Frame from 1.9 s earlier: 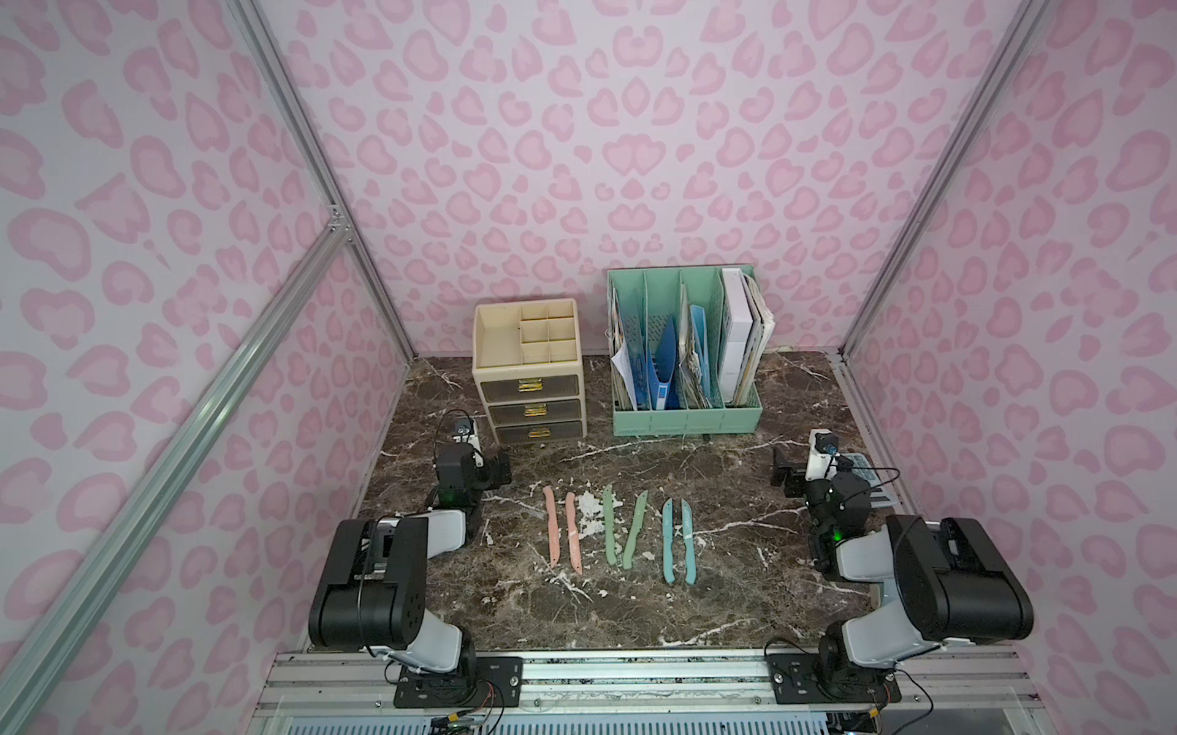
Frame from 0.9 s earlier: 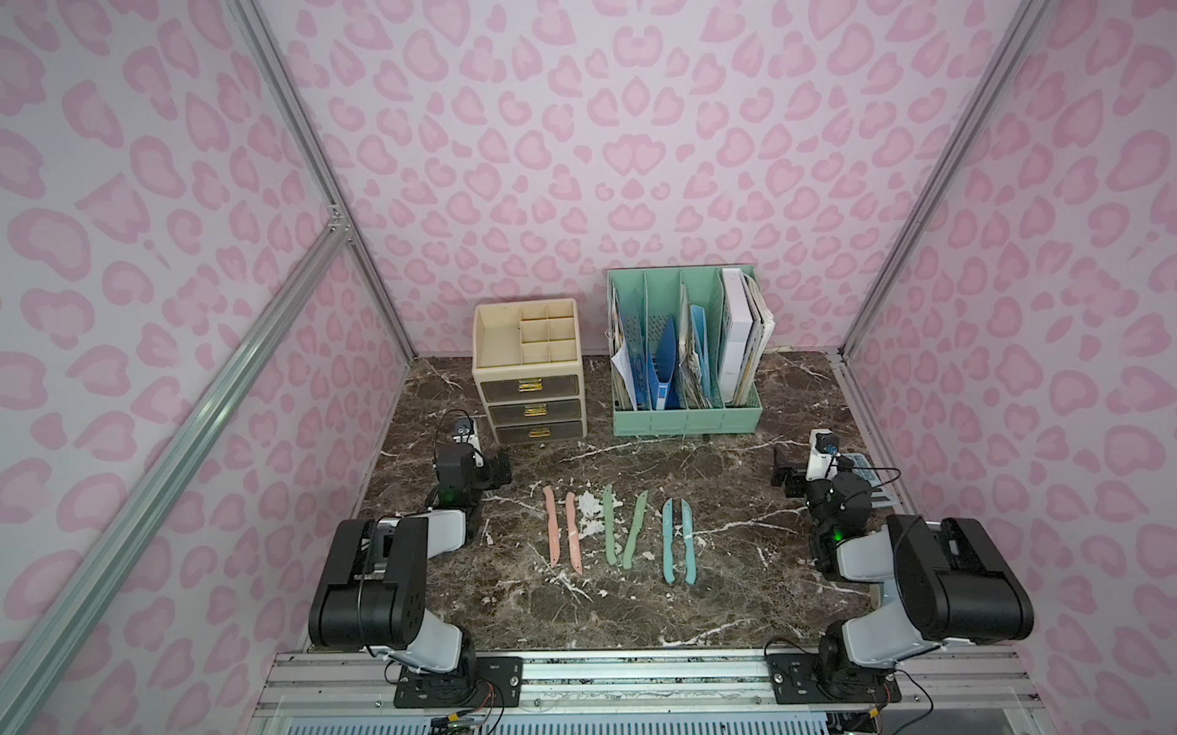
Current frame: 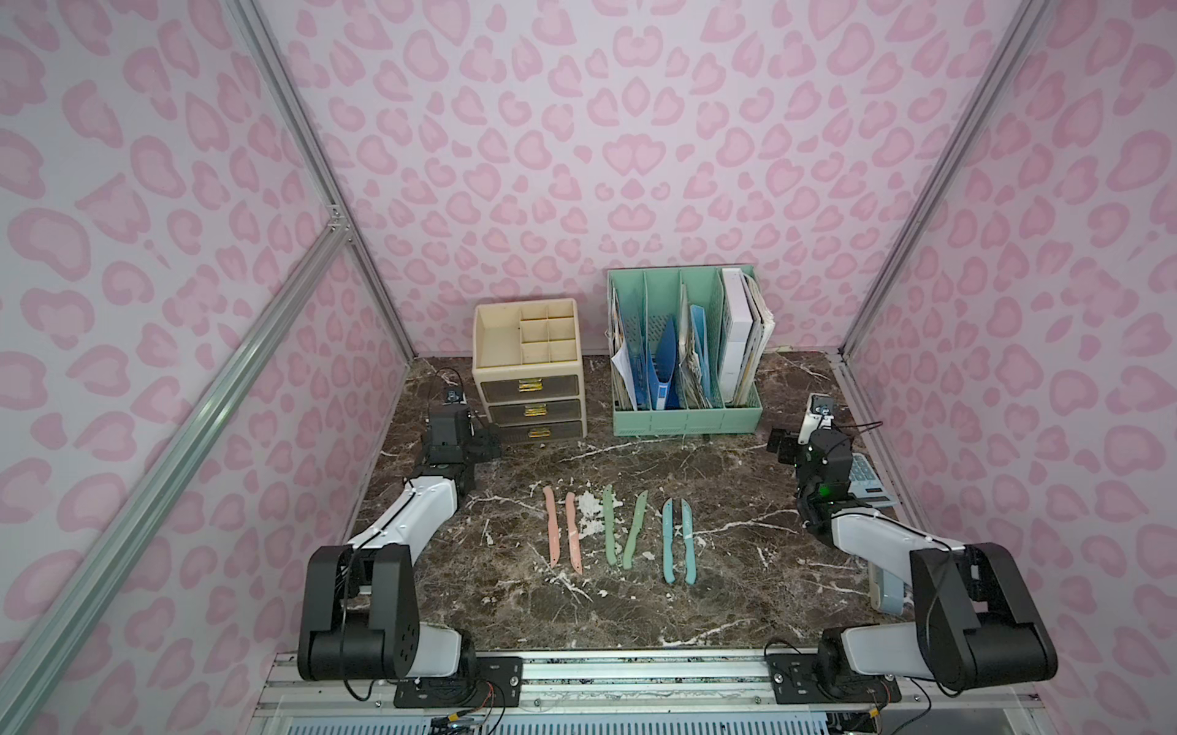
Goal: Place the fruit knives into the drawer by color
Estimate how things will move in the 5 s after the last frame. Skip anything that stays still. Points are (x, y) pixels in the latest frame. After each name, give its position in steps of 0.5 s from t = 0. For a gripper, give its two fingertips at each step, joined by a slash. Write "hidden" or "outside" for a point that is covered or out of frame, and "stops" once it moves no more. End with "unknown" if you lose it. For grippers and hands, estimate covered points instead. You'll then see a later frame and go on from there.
translucent gray drawer with gold handle: (530, 380) (530, 380) (530, 380) (530, 380) (530, 380) (531, 377) (534, 378) (536, 389) (537, 402) stops
robot's left gripper: (442, 436)/(489, 430) (437, 441)/(487, 431) (438, 392)/(488, 380) (457, 354)/(501, 343) (462, 364)/(489, 355) (471, 362)/(482, 358) (476, 367)/(481, 365) (472, 379)/(477, 377) (478, 402)/(486, 398) (473, 405)/(505, 390) (470, 400)/(498, 388)
robot's right gripper: (779, 418)/(829, 424) (715, 399)/(763, 407) (618, 406)/(664, 403) (589, 406)/(634, 397) (587, 409)/(631, 399) (587, 410)/(631, 400) (580, 410)/(622, 401) (564, 397)/(598, 402) (560, 411)/(579, 434) (557, 408)/(562, 425) (546, 408)/(550, 420)

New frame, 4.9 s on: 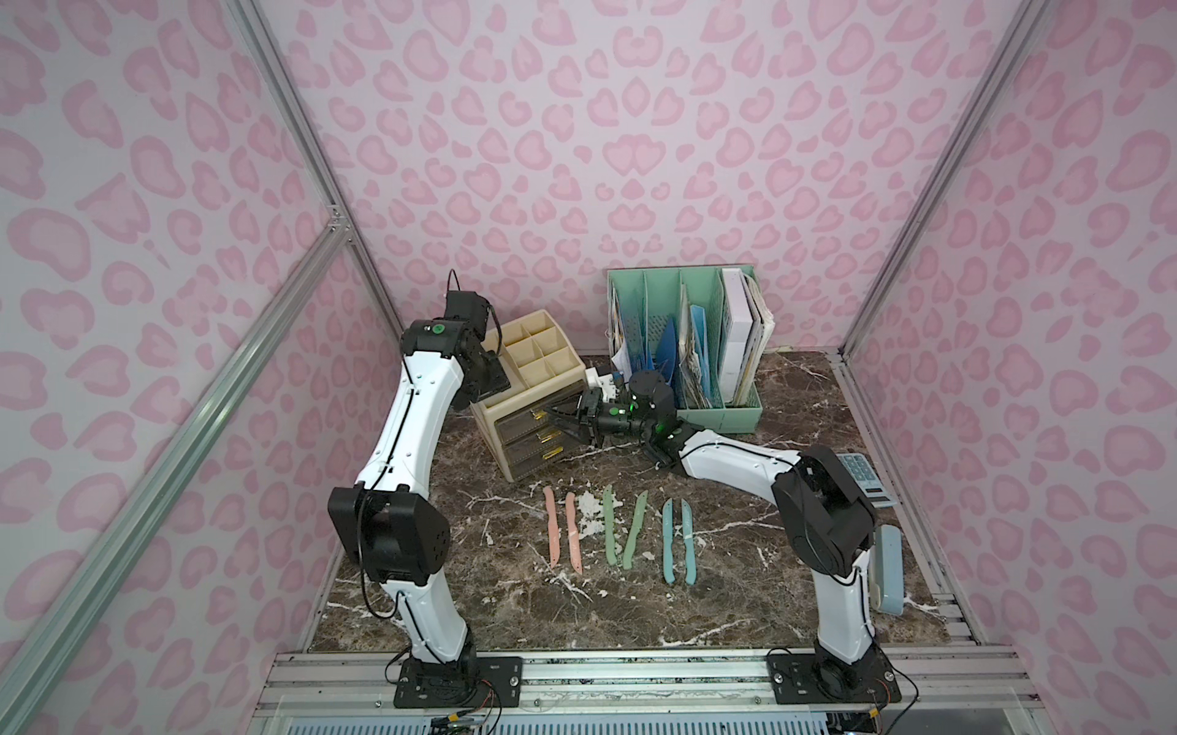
translucent gray drawer with gold handle: (537, 402) (537, 402) (536, 402) (534, 401) (535, 402) (537, 404) (543, 416) (550, 427) stops
robot's right gripper: (546, 407)/(550, 419) (549, 410)/(553, 421) (546, 406)/(549, 416) (543, 401)/(545, 409) (542, 400)/(543, 403) (546, 405)/(547, 409) (556, 421)/(557, 425) (565, 434)/(566, 438) (568, 440)/(571, 449) (576, 431)/(584, 449) (597, 434)/(610, 450)

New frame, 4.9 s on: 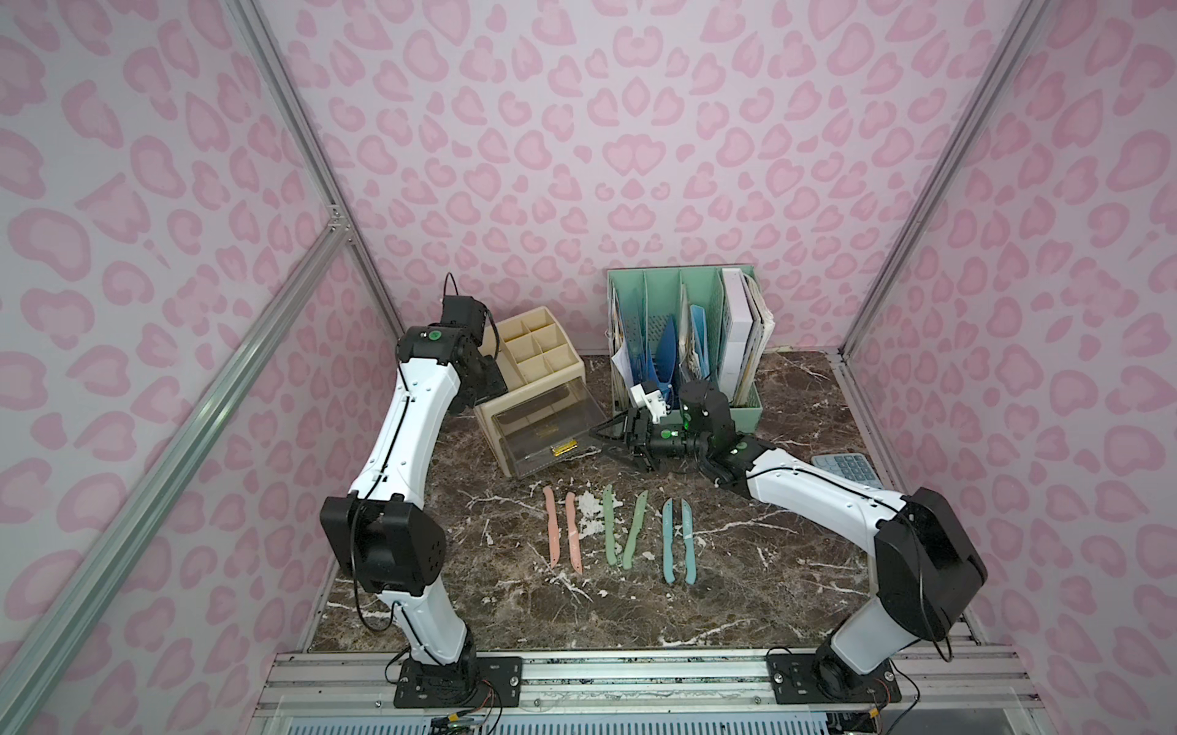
blue fruit knife: (688, 542) (688, 542) (688, 542) (689, 542) (692, 542) (693, 539) (683, 519) (670, 495) (654, 469) (622, 436) (591, 423)
robot's left gripper: (466, 404)/(496, 392) (455, 419)/(497, 402) (453, 447)/(506, 425) (479, 510)/(529, 490) (508, 542)/(549, 524) (511, 541)/(551, 523) (510, 526)/(551, 508) (508, 506)/(550, 489) (502, 478)/(546, 462) (495, 455)/(541, 439) (493, 441)/(541, 425)
robot's right gripper: (590, 433)/(602, 450) (619, 448)/(643, 461) (650, 487)/(683, 493) (671, 538)/(705, 537) (686, 556)/(711, 554) (689, 544)/(696, 544) (683, 538)/(690, 537) (676, 511)/(683, 513) (649, 466)/(655, 469) (616, 435)/(621, 439) (583, 419)/(587, 425)

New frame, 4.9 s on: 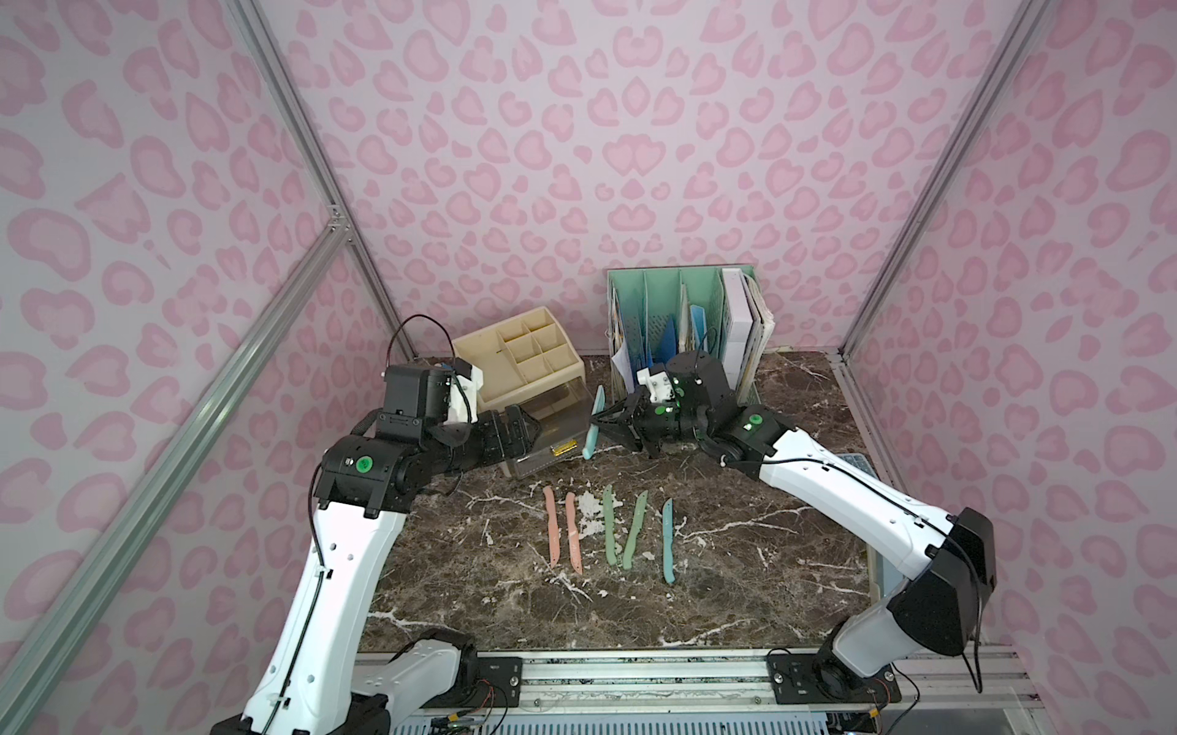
blue fruit knife: (594, 423) (577, 423) (561, 423) (557, 418) (548, 426) stops
robot's left gripper: (493, 444)/(541, 427) (494, 435)/(541, 418) (494, 429)/(541, 411) (493, 427)/(540, 409) (493, 426)/(539, 407) (503, 438)/(547, 419) (528, 465)/(571, 451) (561, 495)/(605, 488) (572, 518)/(616, 517) (578, 530)/(621, 533) (579, 531)/(621, 535)
robot's right gripper: (591, 421)/(595, 427) (560, 420)/(564, 427) (548, 416)/(552, 423) (549, 413)/(553, 420) (545, 409)/(555, 423) (545, 400)/(558, 415) (599, 438)/(620, 451) (642, 503)/(668, 508) (660, 543)/(686, 542) (659, 557)/(682, 552) (668, 554)/(677, 552)

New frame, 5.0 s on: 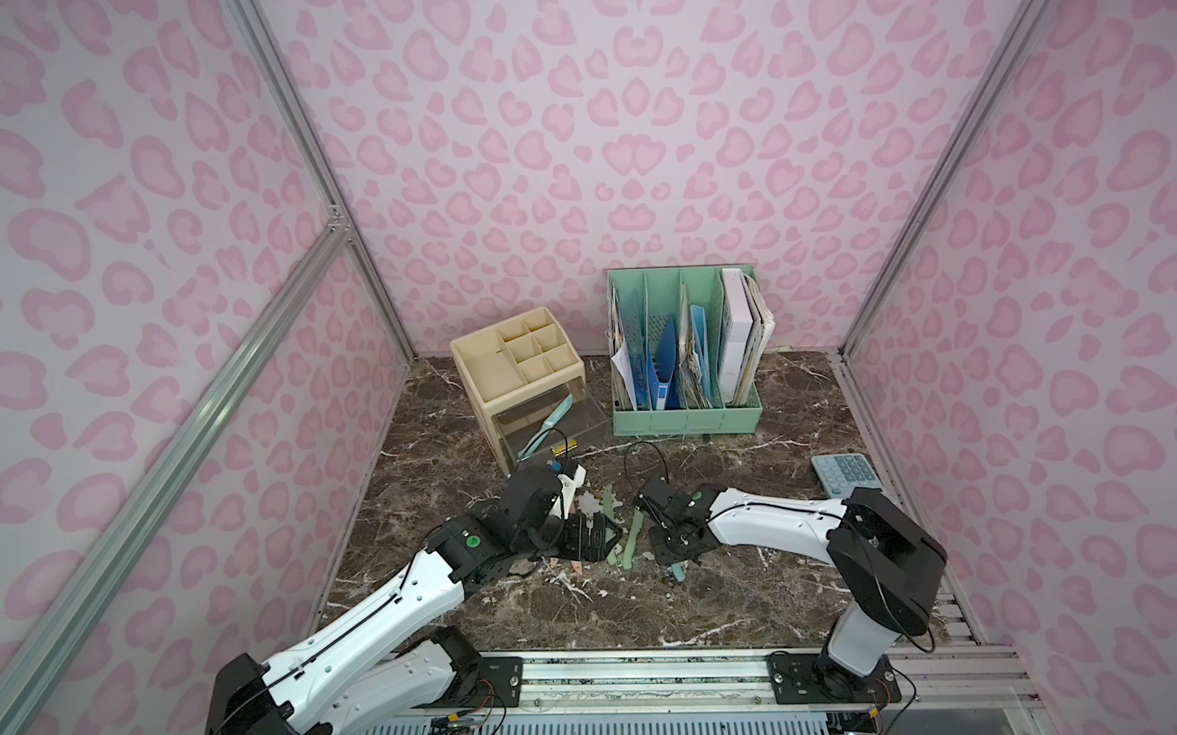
blue fruit knife: (669, 540) (671, 538) (662, 523) (639, 488) (616, 454) (592, 428) (568, 417) (558, 428) stops
robot's left gripper: (579, 531)/(621, 535) (579, 529)/(621, 533) (574, 504)/(619, 507) (557, 474)/(606, 476) (531, 452)/(582, 450) (516, 438)/(566, 432) (512, 425)/(561, 417) (511, 415)/(559, 406) (515, 415)/(563, 405) (515, 413)/(562, 403) (494, 402)/(543, 387)
robot's right gripper: (668, 554)/(677, 552) (668, 548)/(674, 547) (665, 538)/(671, 537) (641, 495)/(648, 494) (612, 460)/(618, 461) (586, 433)/(592, 436) (561, 417)/(566, 422) (550, 425)/(555, 431) (538, 427)/(543, 433) (536, 418)/(546, 431) (549, 412)/(554, 418)

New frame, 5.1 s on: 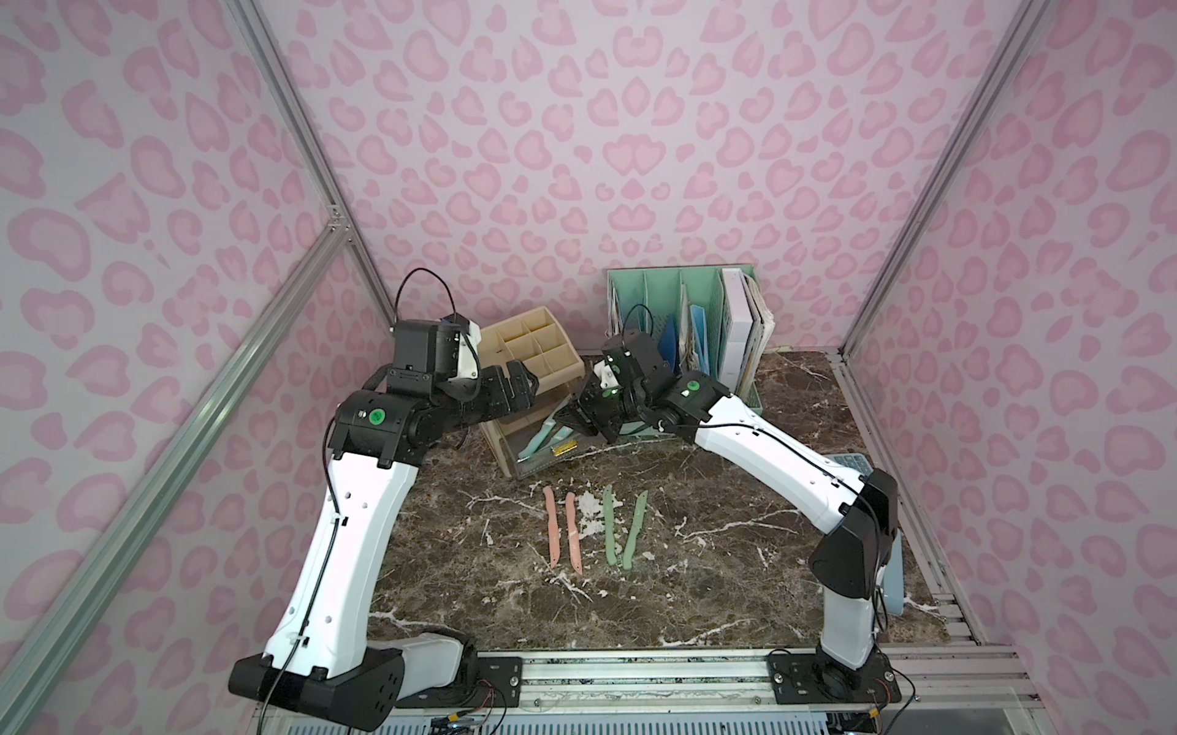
translucent gray drawer with gold handle: (554, 434) (554, 434) (554, 434) (554, 434) (551, 434) (543, 425) (536, 412) (532, 403) stops
blue fruit knife: (546, 428) (546, 428) (546, 428) (546, 428) (546, 428) (543, 418) (534, 410) (528, 404) stops
blue fruit knife: (555, 435) (555, 435) (555, 435) (557, 437) (557, 437) (548, 429) (538, 418) (533, 410) stops
robot's left gripper: (488, 399)/(538, 382) (468, 405)/(515, 384) (461, 414)/(503, 391) (464, 415)/(504, 392) (463, 415)/(503, 392) (463, 416)/(503, 394) (463, 415)/(502, 392) (464, 415)/(502, 392) (466, 415)/(504, 392) (465, 414)/(503, 390) (466, 407)/(505, 382)
robot's right gripper: (554, 416)/(557, 419) (579, 437)/(579, 438) (594, 465)/(594, 465) (587, 467)/(588, 467) (576, 458)/(576, 458) (560, 441)/(560, 441) (545, 427)/(545, 427) (533, 417)/(534, 417) (526, 410)/(527, 410) (531, 410)/(532, 410) (553, 426)/(572, 430)

